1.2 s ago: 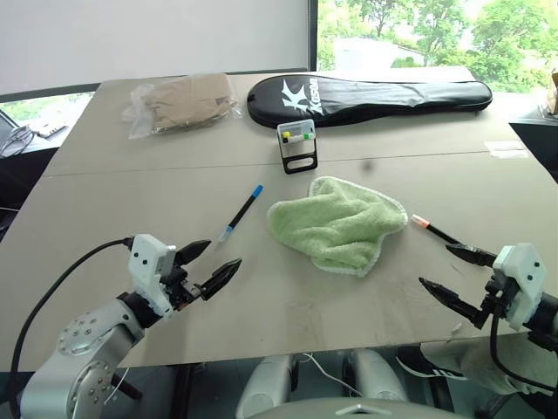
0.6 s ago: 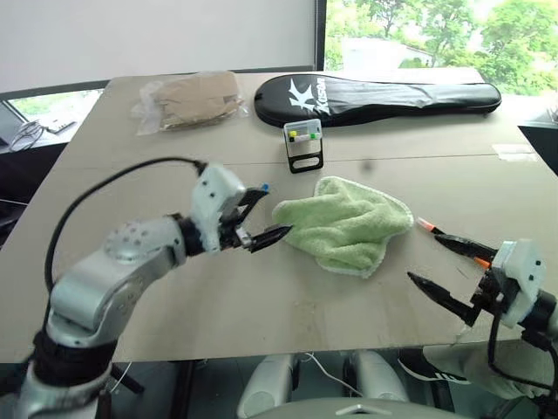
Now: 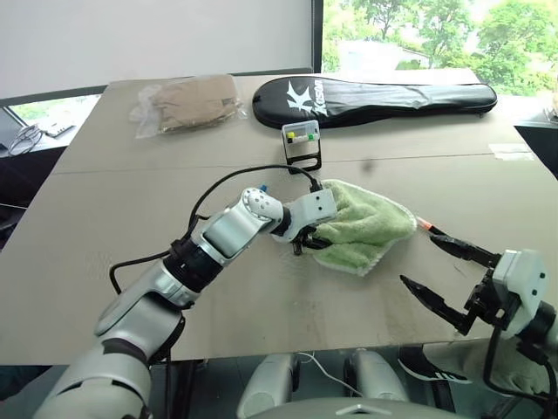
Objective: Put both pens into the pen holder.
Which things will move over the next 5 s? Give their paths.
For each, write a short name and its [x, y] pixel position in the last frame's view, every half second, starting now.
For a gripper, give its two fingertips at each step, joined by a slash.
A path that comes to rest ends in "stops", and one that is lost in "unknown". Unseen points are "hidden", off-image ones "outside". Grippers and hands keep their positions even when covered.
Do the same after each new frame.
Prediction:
light green cloth: [350, 226] [292, 227] [218, 227] [157, 227] [147, 229] stops
blue and black pen: [240, 215] [240, 215] [240, 215] [240, 215] [240, 215] [240, 215] [240, 215] [239, 215] [256, 183] [294, 121] [311, 105]
left gripper: [335, 222]/[333, 244] [286, 221]/[293, 232] [225, 209]/[244, 223] [184, 199]/[211, 215] [220, 197]/[242, 215] [230, 197]/[247, 211] [236, 194]/[251, 206] [242, 195]/[253, 202] [261, 165]/[266, 170] [299, 103]/[304, 108] [321, 86]/[327, 91]
right gripper: [429, 237]/[399, 275] [423, 233]/[394, 270] [414, 225]/[387, 261] [406, 220]/[381, 255] [405, 226]/[379, 262] [402, 225]/[376, 264] [396, 225]/[372, 267] [394, 226]/[370, 269] [395, 226]/[371, 267] [407, 202]/[377, 240] [423, 169]/[385, 205]

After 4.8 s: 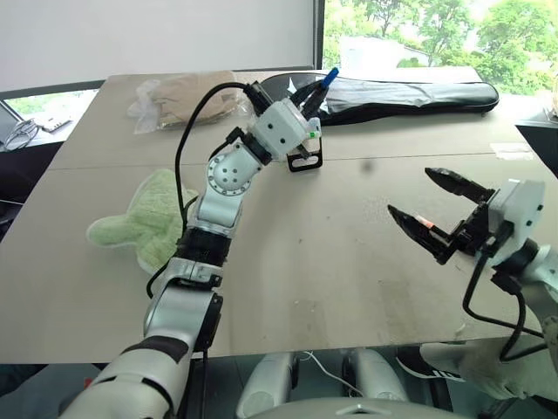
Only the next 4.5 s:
blue and black pen: [312, 101] [310, 112] [307, 121] [295, 144] stops
orange and black pen: [447, 239] [447, 239] [447, 239] [447, 239] [447, 239] [412, 221] [372, 219] [348, 186] [300, 130] [295, 130]
left gripper: [322, 81]/[328, 86] [319, 93]/[325, 98] [317, 102]/[326, 112] [331, 127]/[349, 154] [338, 210]/[348, 241] [349, 190]/[361, 201] [363, 170]/[372, 172] [336, 136]/[342, 137] [310, 92]/[316, 99] [309, 100]/[316, 108]
right gripper: [425, 168]/[387, 205] [421, 170]/[382, 205] [418, 171]/[378, 205] [459, 193]/[424, 225] [452, 220]/[427, 239] [411, 211]/[400, 221] [367, 210]/[363, 217] [376, 189]/[360, 207] [394, 167]/[365, 198] [402, 167]/[371, 201]

